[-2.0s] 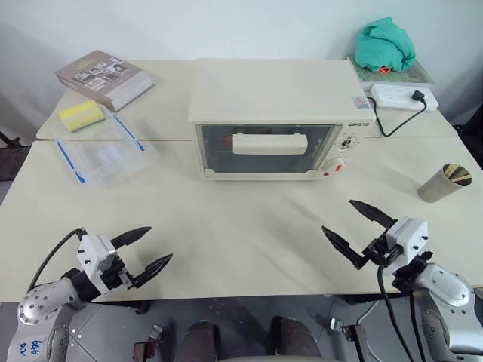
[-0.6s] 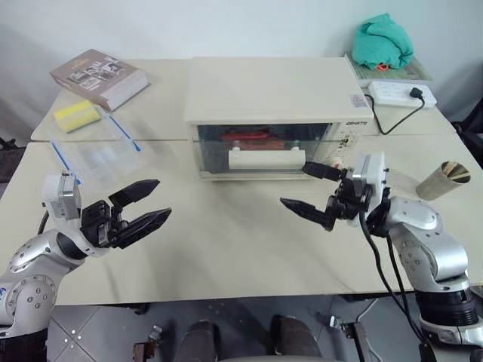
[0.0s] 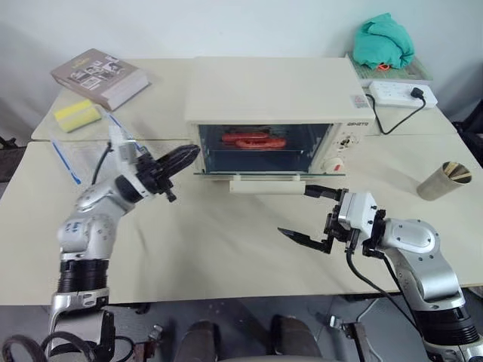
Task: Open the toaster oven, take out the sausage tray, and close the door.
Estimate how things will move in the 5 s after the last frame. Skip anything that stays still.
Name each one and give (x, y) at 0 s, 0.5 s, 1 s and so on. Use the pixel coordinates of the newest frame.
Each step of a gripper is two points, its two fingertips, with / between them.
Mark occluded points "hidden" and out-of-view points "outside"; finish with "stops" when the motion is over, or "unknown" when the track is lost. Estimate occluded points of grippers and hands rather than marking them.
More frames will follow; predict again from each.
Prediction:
glass oven door with white handle: (265, 177) (266, 193) (259, 209) (259, 209) (257, 209) (255, 210) (252, 210) (252, 210) (256, 210) stops
metal baking tray: (258, 138) (263, 139) (258, 138) (258, 138) (256, 138) (253, 137) (250, 139) (247, 149) (255, 166) (265, 185) (260, 195)
red sausage: (245, 137) (251, 137) (245, 137) (245, 137) (242, 136) (239, 136) (236, 137) (235, 153) (244, 176) (253, 198) (248, 209)
split red sausage: (261, 143) (266, 143) (260, 143) (260, 143) (258, 142) (255, 142) (253, 144) (253, 160) (262, 183) (274, 204) (270, 213)
left gripper: (197, 146)/(200, 149) (223, 174)/(224, 177) (224, 202)/(226, 204) (179, 189)/(196, 215) (177, 189)/(195, 216) (176, 190)/(194, 216) (176, 188)/(194, 214) (180, 183)/(198, 208) (175, 183)/(192, 207) (181, 195)/(192, 221) (211, 195)/(211, 199)
right gripper: (300, 189)/(277, 228) (309, 205)/(294, 243) (367, 190)/(338, 220) (287, 144)/(269, 177) (286, 144)/(274, 166) (284, 145)/(280, 155) (281, 146)/(281, 151) (282, 162)/(282, 167) (294, 186)/(294, 189) (307, 202)/(308, 206) (303, 210)/(305, 213)

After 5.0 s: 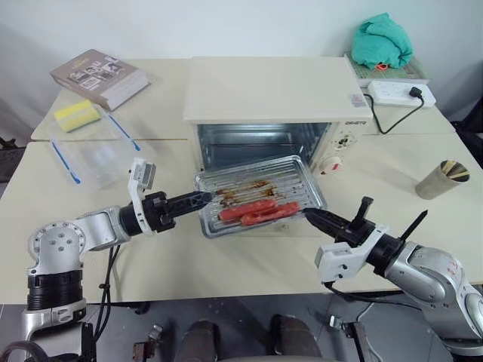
glass oven door with white handle: (259, 209) (259, 209) (259, 209) (259, 209) (259, 209) (261, 191) (264, 174) (265, 149) (266, 149) (268, 150) (270, 150)
metal baking tray: (260, 195) (248, 202) (243, 205) (191, 215) (130, 222) (125, 224) (120, 225) (135, 228) (205, 233) (247, 231) (254, 232)
red sausage: (248, 209) (238, 216) (232, 220) (186, 230) (129, 238) (127, 238) (125, 237) (139, 241) (198, 247) (237, 244) (243, 245)
split red sausage: (270, 213) (261, 219) (257, 225) (210, 228) (154, 228) (151, 227) (148, 225) (161, 231) (220, 249) (256, 252) (261, 254)
left gripper: (211, 195)/(211, 199) (220, 202)/(217, 207) (215, 207)/(212, 212) (167, 224)/(164, 229) (109, 238)/(106, 244) (107, 239)/(105, 245) (105, 241)/(104, 246) (119, 242)/(117, 247) (181, 236)/(178, 241) (222, 228)/(219, 231) (216, 230)/(218, 235)
right gripper: (303, 210)/(305, 213) (294, 213)/(296, 217) (289, 216)/(291, 223) (310, 211)/(308, 226) (337, 209)/(332, 222) (331, 197)/(327, 206) (325, 185)/(322, 190) (322, 174)/(321, 177) (338, 203)/(331, 222) (356, 229)/(338, 272) (356, 230)/(336, 272)

